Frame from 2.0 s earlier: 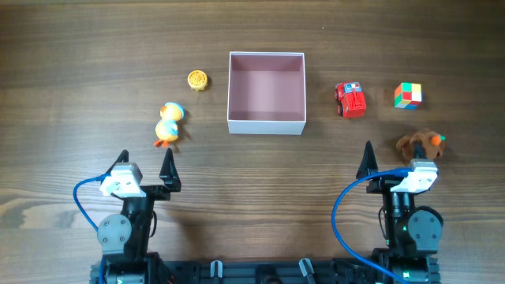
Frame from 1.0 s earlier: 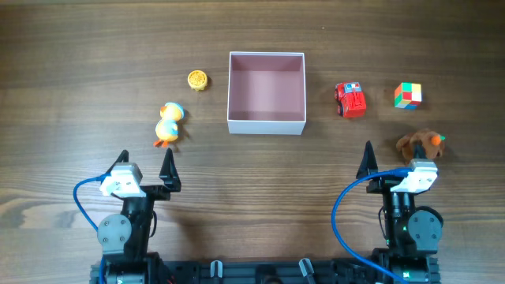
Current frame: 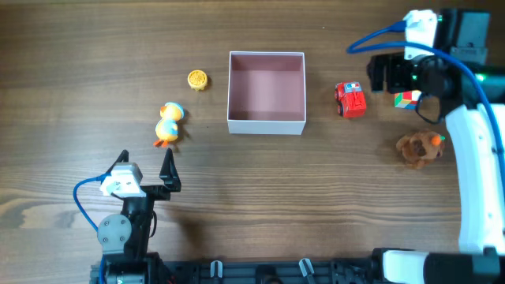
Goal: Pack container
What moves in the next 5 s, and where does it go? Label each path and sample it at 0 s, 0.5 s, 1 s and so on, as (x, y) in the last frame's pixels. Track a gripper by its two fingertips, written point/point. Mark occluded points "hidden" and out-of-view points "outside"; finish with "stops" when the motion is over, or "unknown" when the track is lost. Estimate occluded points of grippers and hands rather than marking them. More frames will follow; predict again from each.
red toy truck: (350, 99) (350, 99) (350, 99) (350, 99) (350, 99) (350, 65) (312, 53) (284, 54) (287, 66) (275, 86) (249, 104)
robot's right gripper: (368, 69)/(412, 62) (339, 98)/(372, 101) (340, 99)/(375, 94) (340, 102)/(367, 98) (345, 105)/(360, 103) (354, 71)/(371, 70) (285, 58)/(302, 59) (279, 58)/(296, 58) (279, 72)/(295, 72) (278, 78)/(297, 78) (340, 51)/(380, 60)

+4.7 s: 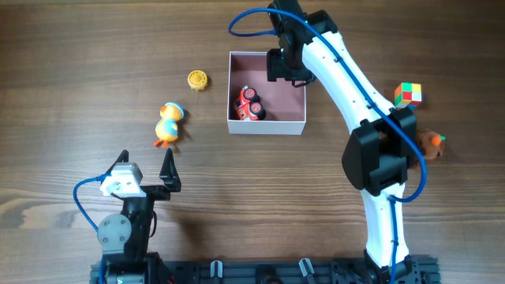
multicolored puzzle cube: (408, 95) (408, 95) (408, 95) (408, 95) (408, 95) (408, 95) (393, 80) (358, 61) (323, 68) (289, 76) (282, 77)
robot's right gripper: (274, 76)/(299, 75) (391, 65)/(435, 74) (401, 89)/(439, 99) (397, 85)/(434, 90) (391, 96)/(427, 97) (393, 98)/(422, 99) (404, 81)/(421, 81) (298, 60)/(315, 54) (261, 69)/(280, 62) (354, 76)/(399, 78) (415, 119)/(453, 147)

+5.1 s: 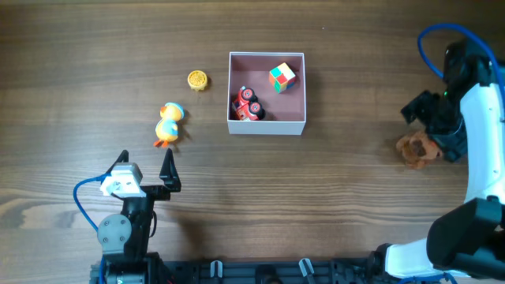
brown plush animal: (421, 148) (421, 148) (421, 148) (361, 108) (302, 69) (283, 85) (278, 103) stops
robot's left gripper: (128, 151)/(169, 150) (128, 151)/(169, 150) (128, 151)/(169, 150) (128, 151)/(169, 150) (128, 151)/(169, 150) (128, 151)/(169, 150) (128, 151)/(169, 150) (128, 151)/(169, 150) (130, 147)/(171, 148) (127, 67)/(174, 79) (129, 63)/(171, 67)
robot's right gripper: (411, 124)/(442, 155) (417, 127)/(443, 159) (414, 126)/(440, 155) (429, 108)/(437, 116) (302, 46)/(317, 51) (271, 70)/(301, 75) (437, 26)/(473, 51) (443, 37)/(474, 62) stops

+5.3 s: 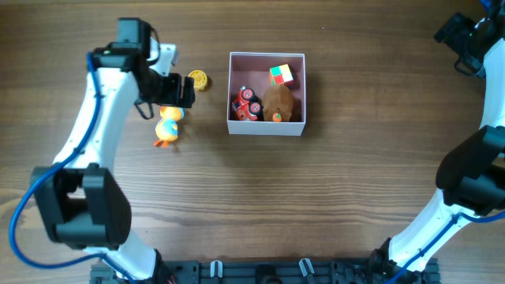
yellow and blue toy duck: (169, 124) (169, 124) (169, 124) (169, 124) (196, 116) (226, 108) (251, 101) stops
robot's left gripper: (157, 96)/(193, 99) (148, 118)/(184, 113) (151, 130)/(187, 125) (155, 123)/(190, 122) (167, 126)/(179, 126) (167, 54)/(181, 54) (250, 38)/(272, 47) (148, 53)/(188, 48) (166, 80)/(201, 78) (181, 74)/(215, 77) (183, 76)/(216, 79)

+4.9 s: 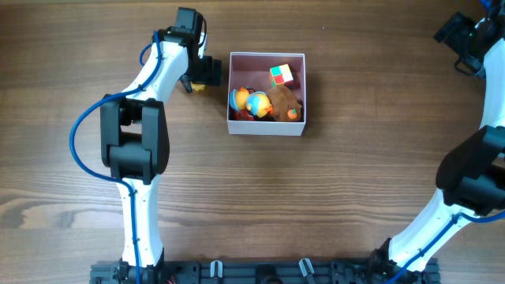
small round yellow toy: (197, 80) (197, 80) hidden hidden hidden hidden (257, 75) stops
robot's left gripper: (183, 76)/(216, 79) (183, 82)/(215, 85) (192, 73)/(207, 74) (213, 17)/(230, 20) (259, 57)/(276, 63) (227, 43)/(264, 51) (173, 53)/(217, 46) (154, 56)/(201, 49) (121, 78)/(167, 71) (115, 147)/(158, 142) (126, 159)/(166, 153)

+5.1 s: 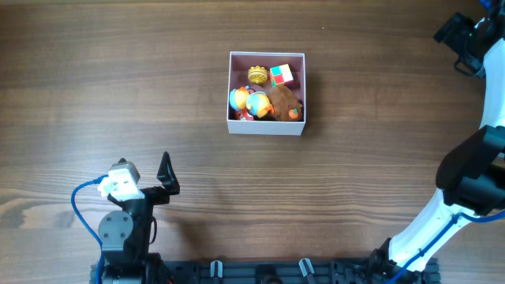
robot's right gripper: (443, 35)/(473, 60) (443, 35)/(473, 60) (443, 26)/(476, 50) (461, 30)/outside (407, 124)/(461, 129) (387, 136)/(434, 140) (371, 144)/(414, 145) stops

